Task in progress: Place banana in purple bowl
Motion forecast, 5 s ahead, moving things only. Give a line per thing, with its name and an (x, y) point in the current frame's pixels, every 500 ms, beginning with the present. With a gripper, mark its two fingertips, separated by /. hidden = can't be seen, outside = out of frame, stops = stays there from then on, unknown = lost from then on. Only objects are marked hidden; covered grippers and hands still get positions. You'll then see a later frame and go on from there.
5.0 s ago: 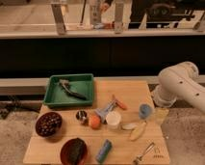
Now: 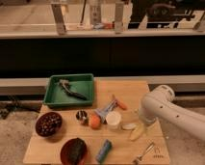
robot's right gripper: (147, 132)/(133, 112) (146, 132)/(131, 113) (145, 133)/(129, 115) (144, 134)/(128, 116) (144, 135)/(127, 117) (143, 135)/(127, 117) (143, 136)/(127, 118) (142, 137)/(126, 118) (142, 137)/(126, 119) (141, 138)/(126, 120) (141, 139)/(126, 120)

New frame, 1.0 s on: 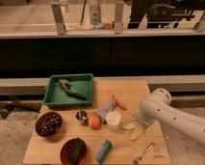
robot's right gripper: (145, 133)/(129, 115) (144, 134)/(128, 116) (144, 135)/(127, 117) (143, 135)/(127, 117) (143, 136)/(127, 118) (142, 137)/(126, 118) (142, 137)/(126, 119) (141, 138)/(126, 120) (141, 139)/(126, 120) (138, 137)/(127, 123) (137, 136)/(128, 125)

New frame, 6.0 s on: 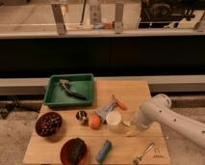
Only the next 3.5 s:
pale yellow banana: (135, 131) (135, 131) (135, 131) (135, 131) (135, 130) (135, 127) (135, 120) (127, 113)
white plastic spoon: (129, 124) (129, 124) (130, 124) (130, 124) (130, 127) (131, 127) (132, 120) (124, 114)
robot's right gripper: (135, 133)/(128, 123) (140, 135)/(128, 117) (142, 136)/(129, 116) (138, 136)/(130, 121) (135, 130)/(133, 127) (135, 127)/(134, 126) (137, 120)/(136, 119) (124, 113)/(123, 112)

